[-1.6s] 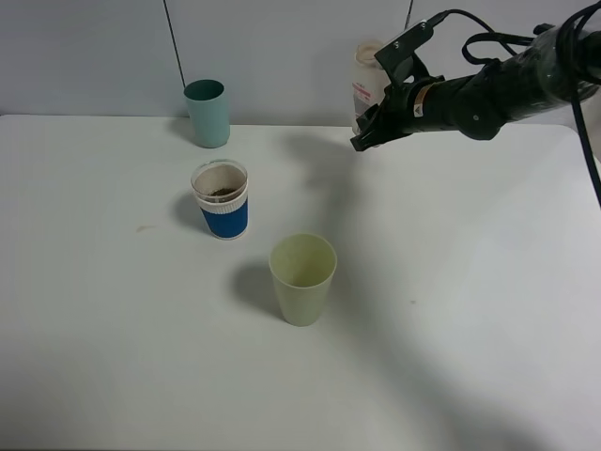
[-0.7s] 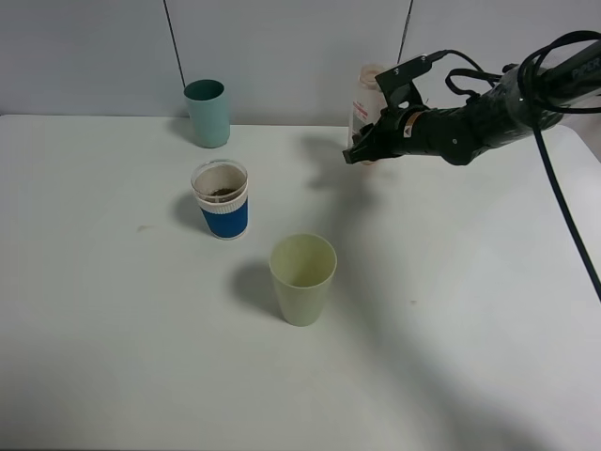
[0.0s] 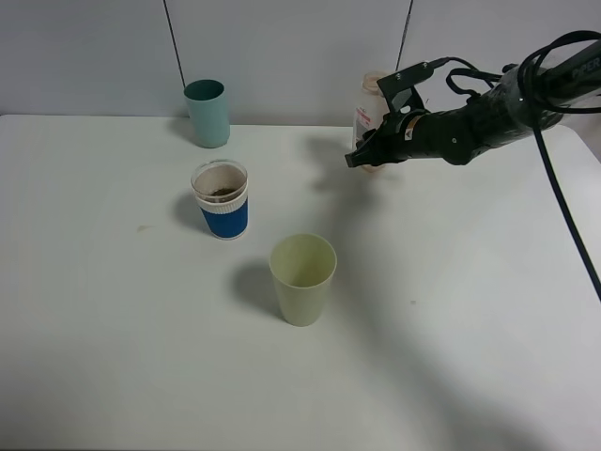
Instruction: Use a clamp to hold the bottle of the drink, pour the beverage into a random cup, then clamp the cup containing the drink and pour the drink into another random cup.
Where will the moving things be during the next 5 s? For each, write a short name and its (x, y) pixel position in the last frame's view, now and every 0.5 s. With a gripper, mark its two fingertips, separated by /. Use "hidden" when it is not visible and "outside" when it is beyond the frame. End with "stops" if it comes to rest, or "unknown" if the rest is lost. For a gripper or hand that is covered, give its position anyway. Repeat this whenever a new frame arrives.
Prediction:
right gripper: (347, 161)/(358, 141) (346, 162)/(358, 143) (345, 164)/(358, 145) (344, 163)/(357, 145) (341, 156)/(357, 140) (338, 148)/(359, 135) (341, 134)/(361, 120) (347, 106)/(366, 93) (370, 68)/(389, 55) (402, 26)/(421, 13) outside

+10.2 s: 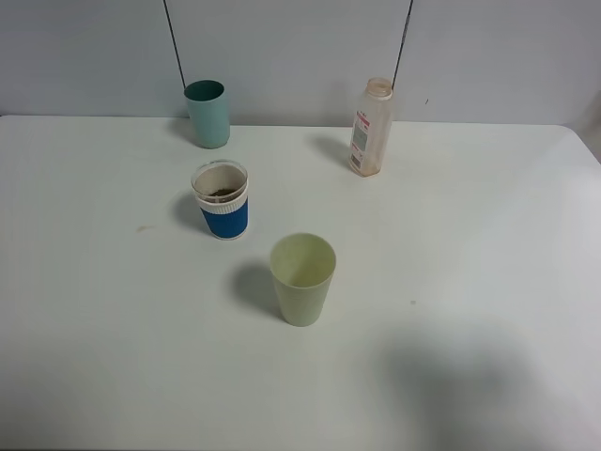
left gripper: outside outside outside (15, 134)/(0, 111) (84, 146)/(16, 113) (117, 181)/(38, 151) (140, 214)/(69, 188) (176, 225)/(114, 198) (195, 235)/(136, 208) (205, 244)/(147, 218) (219, 235)/(164, 210)

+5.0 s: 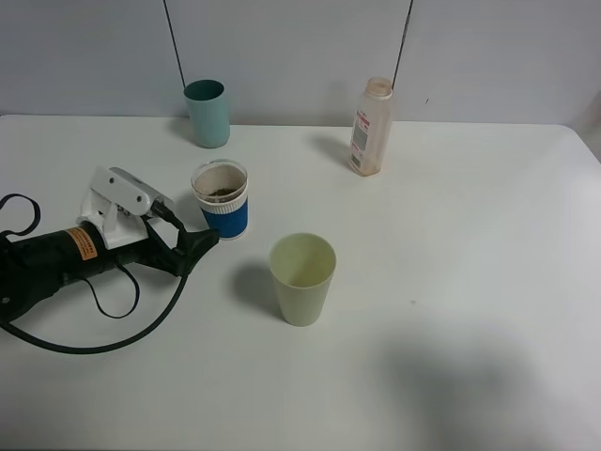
clear cup with blue sleeve: (222, 199) (222, 199) (222, 199) (222, 199) (225, 198) (231, 196) (225, 171) (205, 158) (184, 148) (163, 138) (143, 107)
left gripper: (219, 235)/(164, 210) (232, 232)/(179, 204) (239, 223)/(189, 195) (249, 227)/(201, 195) (267, 222)/(220, 190) (264, 218)/(227, 194) (258, 195)/(220, 174) (238, 183)/(199, 163) (216, 174)/(177, 155) (194, 164)/(155, 146) (173, 134)/(139, 116)

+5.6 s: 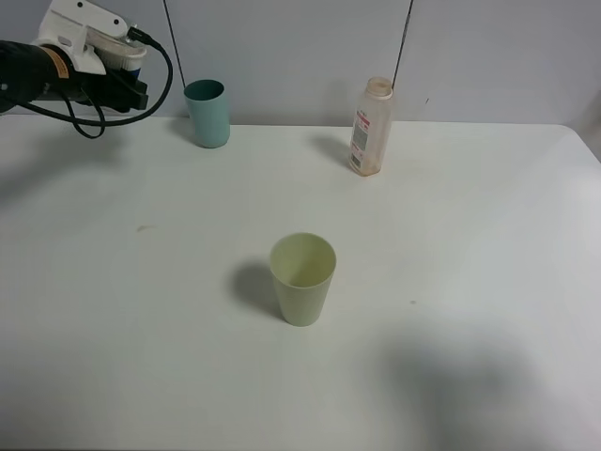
clear cup with blue sleeve: (117, 67) (126, 64) (133, 62) (147, 63) (155, 64) (157, 63) (159, 63) stops
left gripper: (147, 95)/(117, 78) (156, 93)/(126, 76) (162, 94)/(132, 76) (174, 97)/(145, 78) (180, 100)/(152, 80) (180, 101)/(154, 81) (181, 102)/(155, 82) (181, 103)/(155, 83) (177, 102)/(152, 82) (173, 101)/(150, 81) (172, 104)/(150, 84)

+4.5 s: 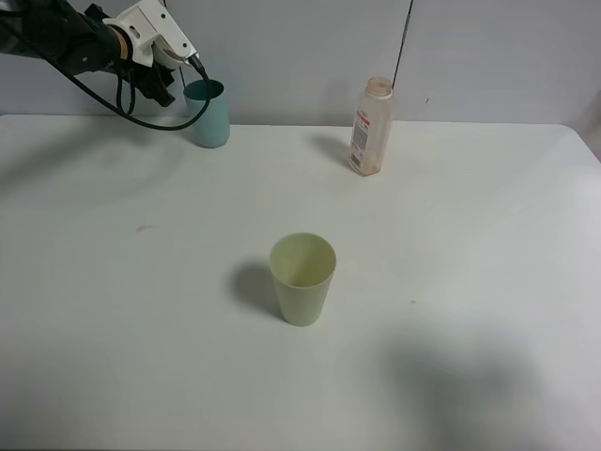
left gripper: (173, 101)/(150, 81) (172, 104)/(150, 84) (168, 107)/(148, 85) (165, 109)/(146, 87) (162, 110)/(144, 89) (160, 112)/(143, 90) (157, 113)/(142, 91) (156, 114)/(141, 92) (156, 114)/(141, 93) (154, 113)/(140, 93) (151, 112)/(138, 92)

